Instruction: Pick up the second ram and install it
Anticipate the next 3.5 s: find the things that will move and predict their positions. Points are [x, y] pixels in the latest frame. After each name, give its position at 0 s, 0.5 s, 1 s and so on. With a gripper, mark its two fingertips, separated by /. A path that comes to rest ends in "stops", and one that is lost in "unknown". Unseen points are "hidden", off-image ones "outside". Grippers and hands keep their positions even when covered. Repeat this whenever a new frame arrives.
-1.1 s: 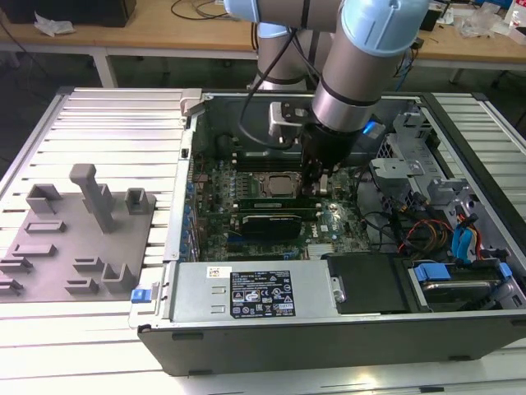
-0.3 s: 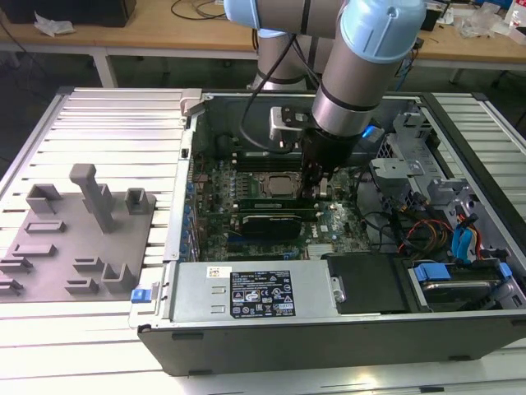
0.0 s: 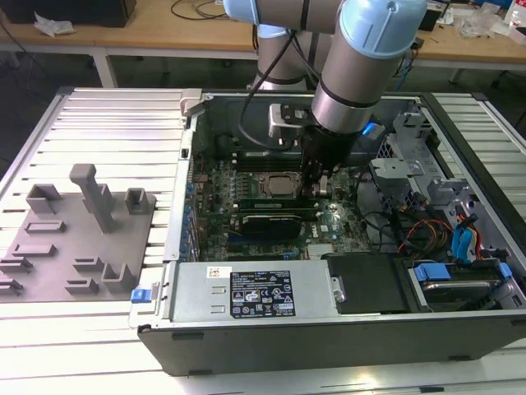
robot gripper: [310, 197]/[309, 193] [289, 197]/[289, 193] [274, 198]/[274, 194] [262, 199]/[262, 195] [269, 197]/[269, 193] [277, 195]/[276, 191] [284, 192]/[283, 188] [291, 190]/[290, 186]

